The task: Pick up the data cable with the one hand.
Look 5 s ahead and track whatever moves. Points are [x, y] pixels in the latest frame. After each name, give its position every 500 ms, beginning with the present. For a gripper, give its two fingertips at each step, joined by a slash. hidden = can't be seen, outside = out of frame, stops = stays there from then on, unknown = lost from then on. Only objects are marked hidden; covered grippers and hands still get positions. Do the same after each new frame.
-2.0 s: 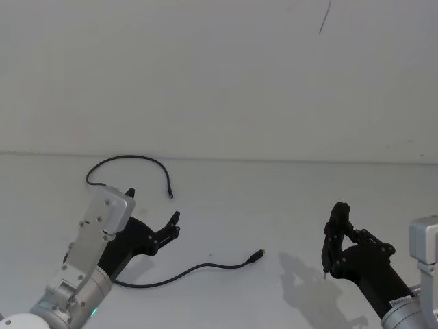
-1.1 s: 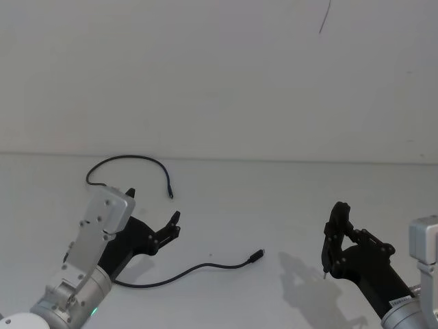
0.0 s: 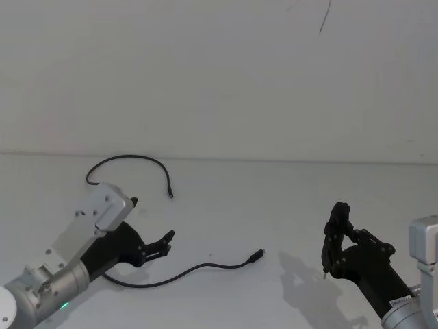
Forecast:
black data cable: [146, 225] [146, 225] [146, 225] [146, 225] [146, 225] [146, 225] [146, 225] [146, 225] [147, 225] [146, 221] [148, 213]
robot's left gripper: [139, 200]/[173, 233] [138, 216]/[169, 252] [157, 231]/[184, 269] [169, 239]/[195, 276] [184, 242]/[209, 276] [194, 245]/[219, 279] [198, 247]/[223, 280] [207, 258]/[223, 277] [212, 266]/[216, 272] [212, 262]/[214, 265] [215, 237]/[217, 240]

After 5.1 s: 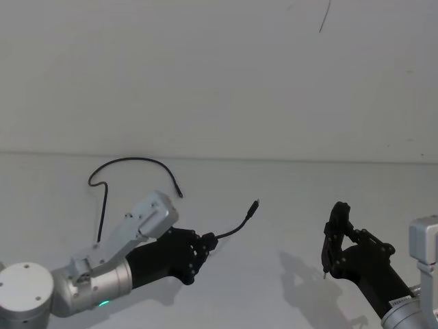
black data cable: [149, 211] [139, 223] [136, 234] [144, 241] [149, 242] stops
black tester pen: [334, 237] [334, 237] [334, 237] [334, 237] [333, 233] [326, 219] [313, 211] [300, 211] [289, 218] stops
robot's left gripper: [215, 238]/[217, 241] [197, 259]/[199, 263] [194, 277]/[196, 281] [210, 290]/[212, 294] [217, 293]/[219, 297] stops
robot's right gripper: [330, 227]/[343, 224] [330, 227]/[343, 224] [330, 227]/[343, 224] [330, 227]/[343, 224] [330, 224]/[342, 221] [324, 207]/[336, 205] [309, 199]/[322, 197] [296, 200]/[309, 197] [284, 210]/[297, 206] stops

